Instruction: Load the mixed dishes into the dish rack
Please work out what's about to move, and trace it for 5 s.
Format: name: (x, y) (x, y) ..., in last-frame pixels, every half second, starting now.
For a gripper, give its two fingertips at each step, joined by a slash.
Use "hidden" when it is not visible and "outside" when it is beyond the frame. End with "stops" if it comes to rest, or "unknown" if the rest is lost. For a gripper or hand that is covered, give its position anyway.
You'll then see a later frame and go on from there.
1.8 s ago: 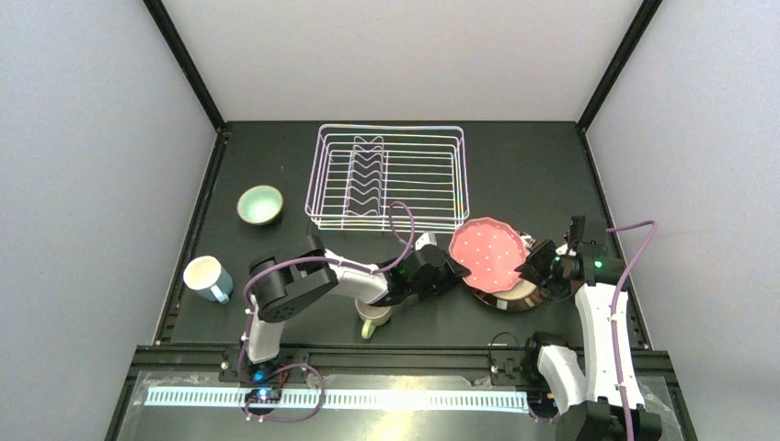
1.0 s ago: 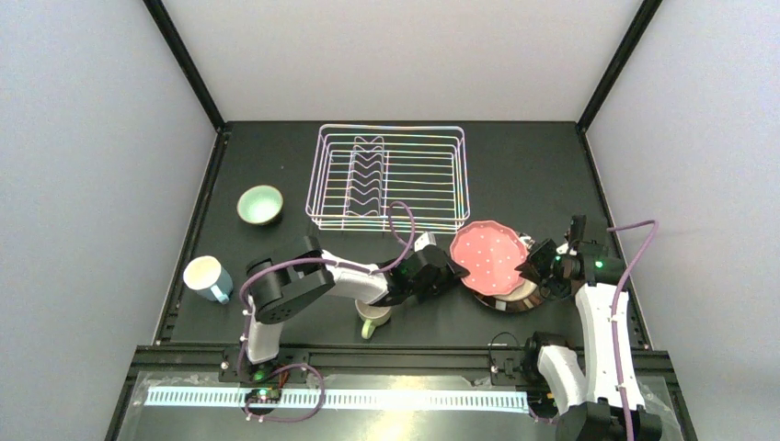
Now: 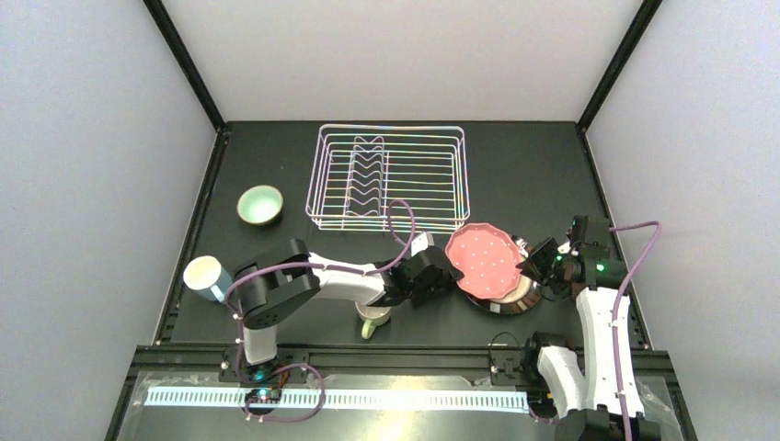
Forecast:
pink polka-dot scalloped plate: (484, 261) (484, 261) (484, 261) (484, 261) (482, 261) (480, 261) (476, 259) (474, 259) (473, 261) (471, 264) (465, 264)
left gripper: (464, 275)/(461, 279) (464, 275)/(461, 279) (464, 275)/(461, 279) (464, 275)/(461, 279) (462, 274)/(458, 278) (459, 272)/(455, 276) (454, 270)/(451, 274) (451, 270)/(448, 274) (449, 270)/(446, 274) (448, 268)/(446, 272) (446, 265)/(443, 269)
right gripper: (516, 266)/(522, 274) (528, 256)/(527, 272) (531, 253)/(530, 273) (528, 256)/(527, 275) (525, 252)/(523, 271) (523, 249)/(520, 266) stops

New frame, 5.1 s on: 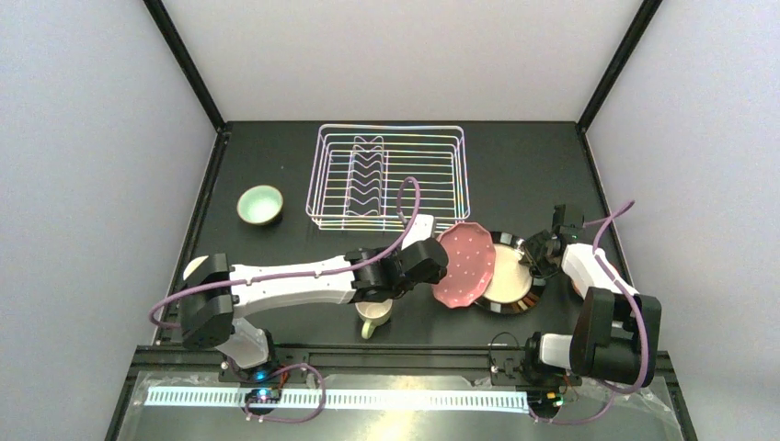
pink polka-dot scalloped plate: (463, 264) (460, 268) (456, 272) (456, 272) (457, 272) (460, 272) (462, 257) (456, 251) (448, 249) (454, 250) (461, 255)
left gripper: (445, 264)/(442, 268) (444, 264)/(441, 268) (445, 264)/(442, 268) (445, 264)/(442, 268) (446, 265)/(443, 269) (444, 263)/(442, 266) (433, 246)/(430, 251) (424, 241)/(422, 246) (417, 239)/(414, 244) (421, 240)/(418, 244) (429, 244)/(426, 248)
right gripper: (520, 245)/(518, 262) (520, 244)/(518, 262) (520, 242)/(518, 261) (523, 241)/(520, 259) (526, 238)/(527, 253) (517, 232)/(522, 242) (503, 233)/(510, 241) (495, 241)/(503, 245) (489, 250)/(497, 250) (483, 259)/(492, 259) (482, 259)/(488, 261)

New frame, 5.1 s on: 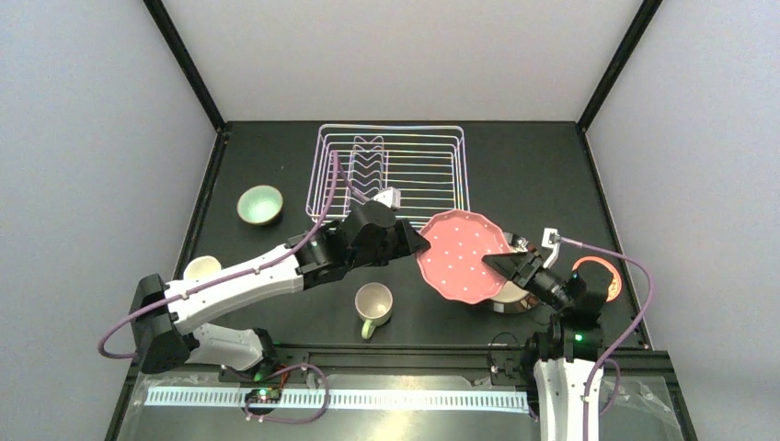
pink polka-dot scalloped plate: (463, 256) (464, 255) (465, 250) (467, 245) (470, 243) (467, 245) (448, 235) (431, 206) (427, 163) (421, 136) (420, 124)
left gripper: (430, 245)/(428, 249) (430, 241)/(428, 245) (439, 240)/(436, 244) (452, 239)/(448, 243) (455, 241)/(452, 245) (452, 244)/(448, 248) (432, 236)/(429, 240) (418, 209)/(414, 212) (417, 166)/(413, 169) (416, 137)/(411, 139) (415, 124)/(410, 126)
right gripper: (481, 258)/(487, 261) (484, 256)/(489, 258) (486, 250)/(490, 254) (487, 245)/(492, 248) (489, 241)/(493, 244) (486, 242)/(493, 243) (487, 239)/(498, 236) (495, 235)/(507, 231) (506, 235)/(517, 233) (520, 248)/(529, 245) (523, 236)/(531, 233)

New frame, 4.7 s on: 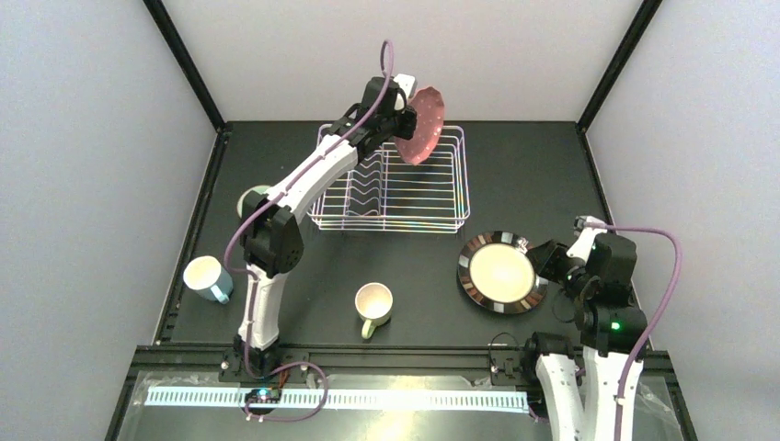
pink polka-dot scalloped plate: (419, 125) (420, 124) (421, 122) (422, 117) (421, 114) (418, 115) (414, 113) (405, 122) (400, 127) (395, 133) (390, 138)
white wire dish rack: (390, 177) (390, 177) (390, 177) (390, 177) (390, 177) (390, 177) (390, 176) (390, 174) (393, 186) (396, 195) (397, 197)
left gripper: (416, 125)/(411, 127) (415, 123)/(410, 125) (414, 121)/(409, 123) (413, 117)/(408, 119) (411, 115)/(407, 117) (409, 115)/(404, 118) (404, 114)/(399, 117) (396, 123)/(391, 125) (391, 128)/(386, 130) (387, 134)/(382, 135) (382, 139)/(377, 140)
right gripper: (525, 253)/(534, 250) (521, 225)/(529, 222) (517, 196)/(524, 194) (496, 175)/(502, 173) (463, 173)/(469, 174) (455, 179)/(463, 181) (456, 173)/(464, 175) (456, 168)/(461, 169) (452, 166)/(457, 167) (449, 163)/(454, 164) (445, 158)/(451, 159)

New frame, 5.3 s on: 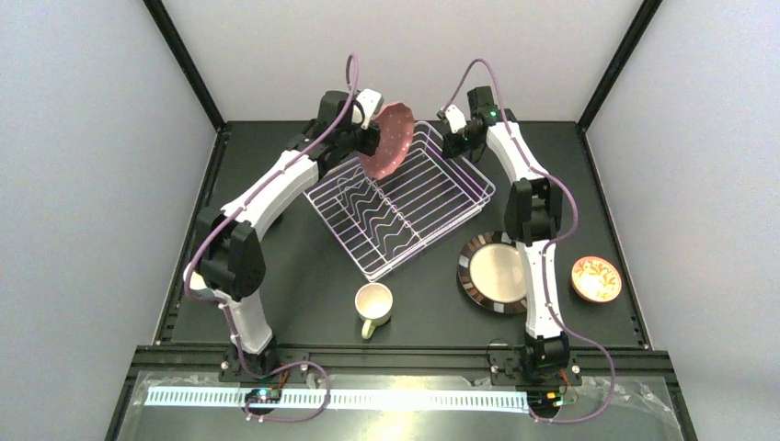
pink polka-dot scalloped plate: (386, 141) (387, 142) (389, 143) (391, 138) (393, 145) (398, 151) stops
left gripper: (379, 143)/(374, 143) (381, 143)/(376, 143) (384, 145)/(380, 145) (387, 143)/(382, 143) (390, 148)/(385, 148) (393, 153)/(389, 152) (396, 155)/(391, 154) stops
right gripper: (442, 155)/(448, 156) (438, 150)/(444, 152) (436, 140)/(441, 143) (434, 123)/(439, 127) (437, 108)/(442, 113) (443, 104)/(448, 109) (444, 103)/(449, 108) (445, 104)/(450, 109) (445, 109)/(450, 114) (445, 113)/(450, 118) (446, 116)/(451, 121)

